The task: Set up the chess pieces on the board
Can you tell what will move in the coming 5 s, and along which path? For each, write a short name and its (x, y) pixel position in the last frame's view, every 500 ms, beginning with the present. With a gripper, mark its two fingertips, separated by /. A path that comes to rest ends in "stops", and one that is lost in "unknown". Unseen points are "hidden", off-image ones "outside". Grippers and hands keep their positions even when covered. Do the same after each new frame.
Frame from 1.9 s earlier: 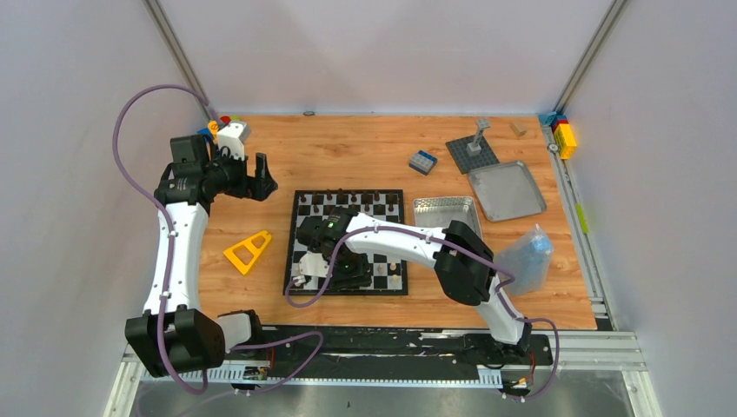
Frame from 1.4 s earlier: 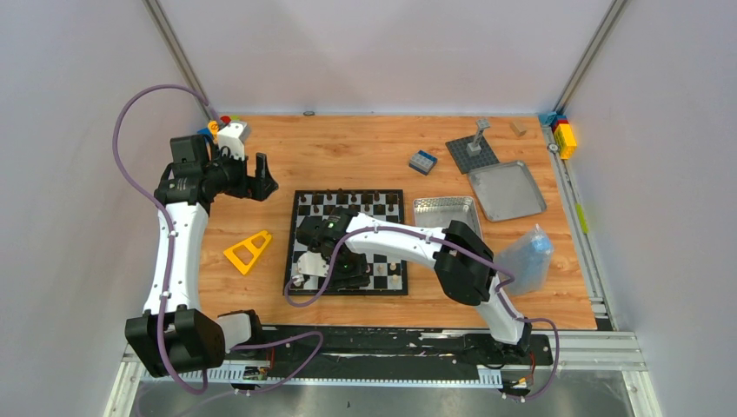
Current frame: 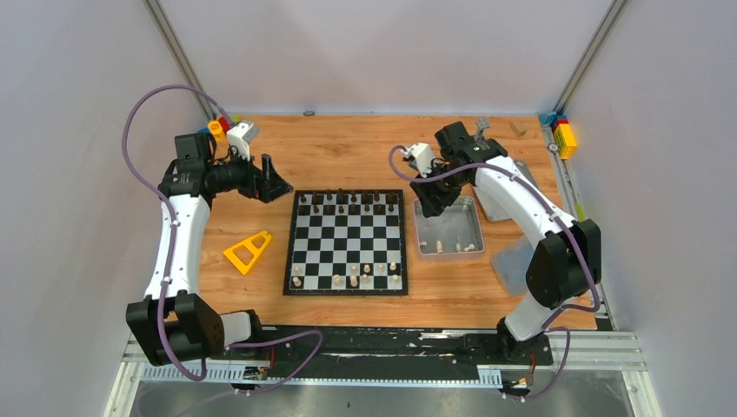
robot's left gripper: (270, 178)/(292, 187) (274, 159)/(293, 171) (277, 158)/(296, 170) (277, 154)/(296, 166) (279, 154)/(297, 165) (281, 157)/(299, 168) stops
robot's right gripper: (425, 215)/(434, 205) (442, 195)/(453, 182) (444, 197)/(451, 185) (444, 199)/(451, 187) (448, 200)/(450, 197) (476, 219)/(477, 219) (477, 221)/(487, 217) (462, 208)/(473, 201) (468, 206)/(472, 203) (477, 209)/(477, 208) (478, 219)/(485, 218)

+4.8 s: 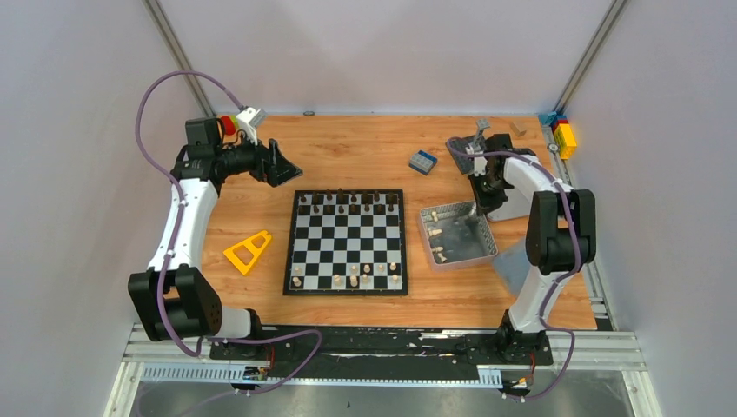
white chess piece: hidden hidden hidden hidden hidden (430, 230) hidden hidden hidden (381, 187) (380, 187)
robot's left gripper: (284, 160)/(302, 171) (284, 160)/(303, 171) (284, 161)/(303, 173) (285, 162)/(302, 178) (285, 162)/(302, 179) (286, 165)/(302, 182) (301, 174)/(317, 189) (345, 179)/(355, 187) (372, 186)/(379, 182) (377, 187)/(382, 183) (380, 186)/(382, 184)
robot's right gripper: (479, 214)/(481, 214) (475, 210)/(484, 207) (450, 222)/(456, 214) (443, 234)/(446, 221) (435, 234)/(437, 224) (434, 233)/(434, 230) (437, 222)/(438, 219) (412, 200)/(414, 197) (385, 191)/(386, 188) stops

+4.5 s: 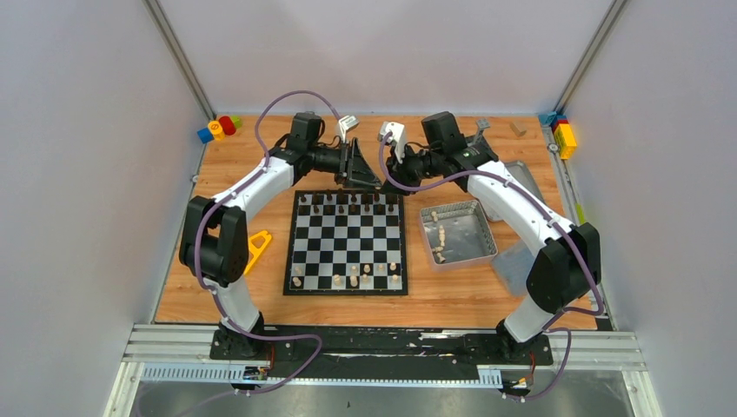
robot's left gripper: (377, 187)/(382, 183) (380, 186)/(382, 184) (380, 185)/(382, 184) (381, 185)/(382, 184) (379, 176)/(380, 175) (379, 171)/(379, 170) (378, 177)/(378, 176) (378, 180)/(378, 178) stops
robot's right gripper: (382, 190)/(383, 187) (380, 192)/(381, 190) (380, 191)/(381, 188) (378, 192)/(383, 184) (390, 174)/(396, 165) (388, 177)/(391, 170) (388, 181)/(390, 173) (382, 185)/(384, 178) (382, 190)/(383, 183) (382, 189)/(383, 186) (383, 194)/(383, 191)

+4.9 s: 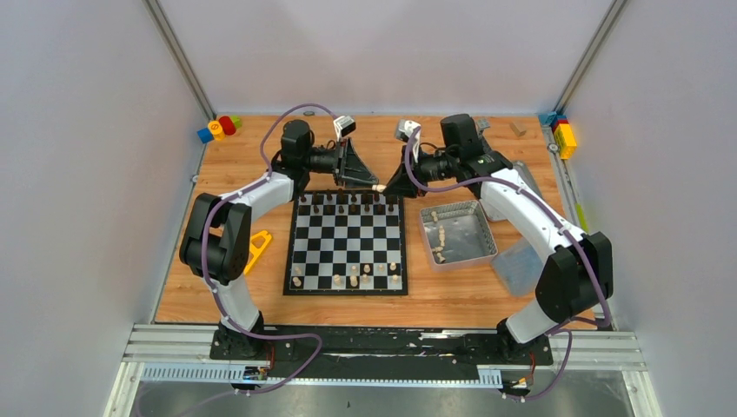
white chess piece: (379, 188) (367, 213) (360, 229) hidden hidden hidden hidden hidden hidden hidden (380, 281)
robot's left gripper: (379, 184)/(379, 181) (367, 180)/(372, 174) (287, 163)/(304, 163) (230, 175)/(256, 171) (227, 179)/(253, 174) stops
robot's right gripper: (383, 193)/(383, 190) (383, 210)/(383, 207) (356, 241)/(356, 237) (345, 255)/(344, 251) (362, 256)/(361, 253) (390, 265)/(389, 261) (390, 271)/(389, 268) (389, 275)/(388, 272) stops

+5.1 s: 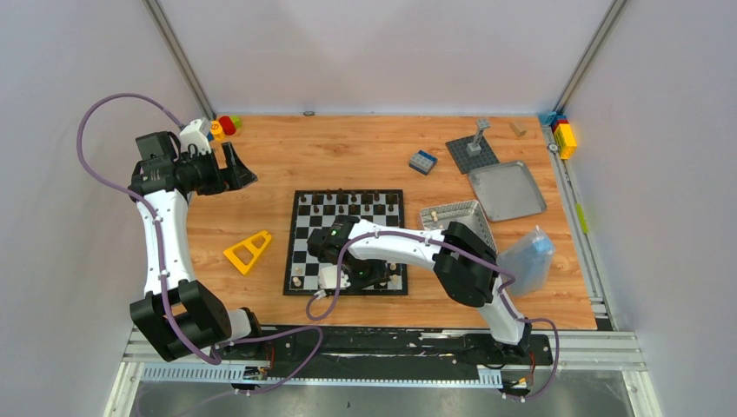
robot's left gripper: (229, 181)/(255, 176) (229, 181)/(255, 176) (238, 178)/(261, 175) (244, 178)/(265, 175) (244, 177)/(265, 175) (245, 179)/(266, 176) (245, 180)/(266, 177) (256, 178)/(276, 179) (270, 179)/(289, 184) stops
robot's right gripper: (389, 279)/(388, 275) (386, 279)/(382, 270) (393, 248)/(394, 237) (434, 210)/(440, 205) (433, 215)/(440, 211) (433, 218)/(439, 215) (434, 217)/(435, 216) (438, 211)/(439, 211) (435, 213)/(441, 209) (438, 230)/(447, 225) (439, 237)/(444, 235)

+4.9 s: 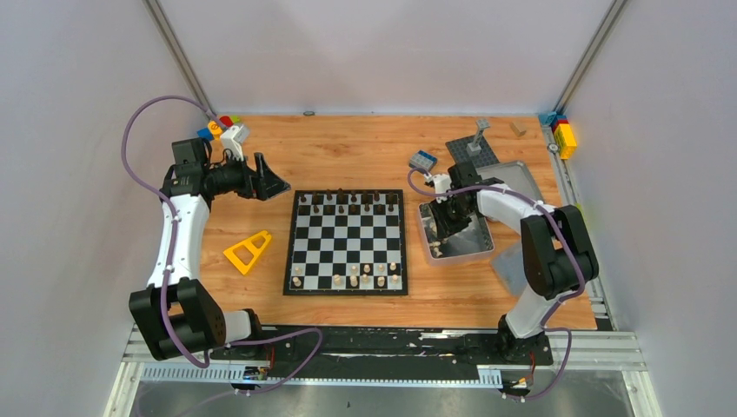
white chess piece: (434, 228) (439, 222) (423, 190) (385, 182) (372, 186) (371, 187) (371, 188) (363, 193) (336, 227) (311, 268) (310, 271)
robot's left gripper: (270, 181)/(289, 185) (270, 181)/(290, 185) (305, 178)/(319, 190) (348, 173)/(354, 172) (364, 184)/(368, 180) (370, 185)/(373, 182) (372, 183)/(373, 182) (367, 187)/(367, 187) (324, 229)/(324, 229) (312, 267)/(312, 267) (313, 270)/(313, 270)
robot's right gripper: (439, 237)/(444, 234) (446, 233)/(449, 231) (432, 200)/(435, 197) (391, 192)/(393, 188) (379, 196)/(381, 192) (378, 197)/(380, 193) (378, 196)/(380, 192) (390, 201)/(392, 197) (410, 196)/(413, 192) stops

